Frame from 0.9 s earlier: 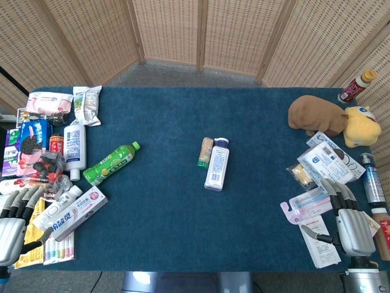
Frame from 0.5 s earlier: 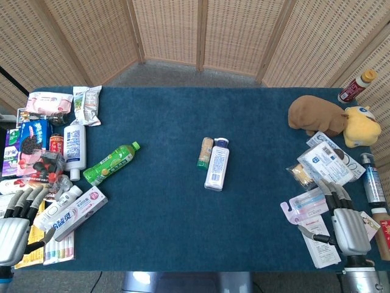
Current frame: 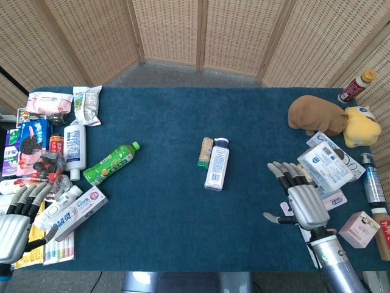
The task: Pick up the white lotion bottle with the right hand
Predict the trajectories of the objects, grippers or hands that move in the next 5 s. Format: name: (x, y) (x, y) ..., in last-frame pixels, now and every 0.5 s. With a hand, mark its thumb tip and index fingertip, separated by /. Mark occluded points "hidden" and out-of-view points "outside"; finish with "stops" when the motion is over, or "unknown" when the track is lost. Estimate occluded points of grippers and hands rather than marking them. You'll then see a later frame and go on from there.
white lotion bottle with blue cap: (218, 165) (218, 165) (218, 165) (218, 165) (230, 160) (230, 160) (227, 162) (228, 161) (232, 158) (235, 154) (235, 151)
small tan bottle with green cap: (205, 153) (205, 153) (205, 153) (205, 153) (196, 152) stops
left robot hand: (57, 226)/(51, 185) (55, 225)/(49, 184) (54, 224)/(48, 184) (52, 226)/(44, 186) (58, 224)/(52, 184) (62, 226)/(57, 185) (57, 227)/(51, 186) (57, 228)/(51, 188) (57, 230)/(51, 189) (59, 231)/(53, 190) (62, 232)/(57, 190)
right robot hand: (264, 214)/(269, 164) (221, 222)/(206, 178) (201, 225)/(181, 184) (202, 226)/(183, 189) (227, 220)/(216, 182) (223, 198)/(216, 157) (219, 177)/(218, 139) (225, 172)/(227, 137) (231, 170)/(234, 139) (235, 168)/(239, 139) (236, 167)/(240, 135)

